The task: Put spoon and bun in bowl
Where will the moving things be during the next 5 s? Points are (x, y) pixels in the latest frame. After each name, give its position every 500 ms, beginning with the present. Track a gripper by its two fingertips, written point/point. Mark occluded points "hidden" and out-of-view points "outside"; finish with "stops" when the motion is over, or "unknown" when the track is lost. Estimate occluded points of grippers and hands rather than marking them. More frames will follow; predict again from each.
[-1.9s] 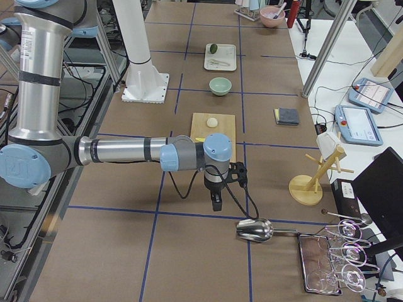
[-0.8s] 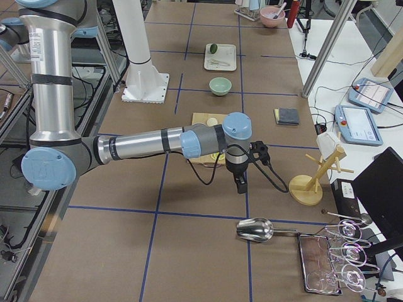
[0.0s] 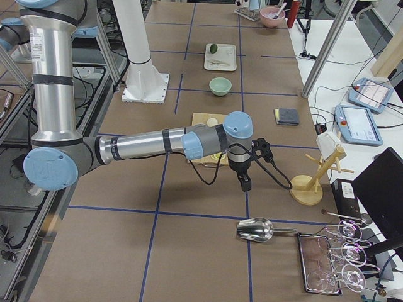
white spoon: (219, 62) (219, 62) (219, 62) (219, 62) (219, 62) (219, 62) (219, 62) (219, 69) (220, 80) (221, 83) (223, 83)
robot's left gripper: (245, 2)/(238, 6) (238, 25)/(232, 29) (231, 47)/(228, 53) (225, 58)/(223, 63) (223, 62)/(221, 65) (223, 63)/(222, 64) (227, 64)/(227, 66) (230, 69)/(231, 70) (223, 79)/(224, 81) (220, 79)/(224, 82) (226, 56)/(227, 64)

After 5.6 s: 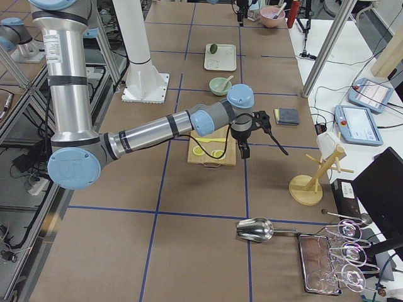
white round bun: hidden hidden (212, 122) (212, 122) (212, 122) (212, 122) (213, 120) (215, 110) (220, 94) (224, 81) hidden
robot's left gripper: (245, 18)/(241, 25) outside/(246, 0) outside outside stops
robot's right gripper: (238, 138)/(244, 155) (233, 109)/(236, 123) (223, 107)/(224, 120) (214, 110)/(215, 121) (210, 113)/(211, 123) (211, 116)/(212, 125) (213, 119)/(213, 123) (216, 105)/(216, 106) (224, 83)/(224, 84) (224, 80)/(224, 81) (224, 74)/(224, 82)

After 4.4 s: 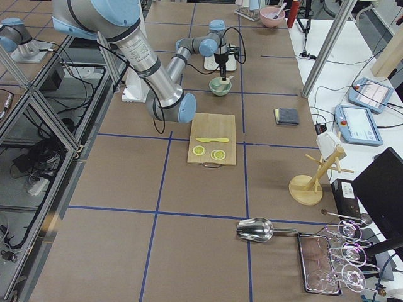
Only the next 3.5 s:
white round bun: (224, 81) hidden hidden hidden hidden (221, 90) stops
robot's right gripper: (224, 80)/(224, 81) (224, 76)/(223, 83) (234, 78)/(236, 87) (251, 106)/(258, 118) (249, 157)/(258, 174) (228, 189)/(232, 210) (224, 192)/(227, 214) (224, 192)/(227, 214)

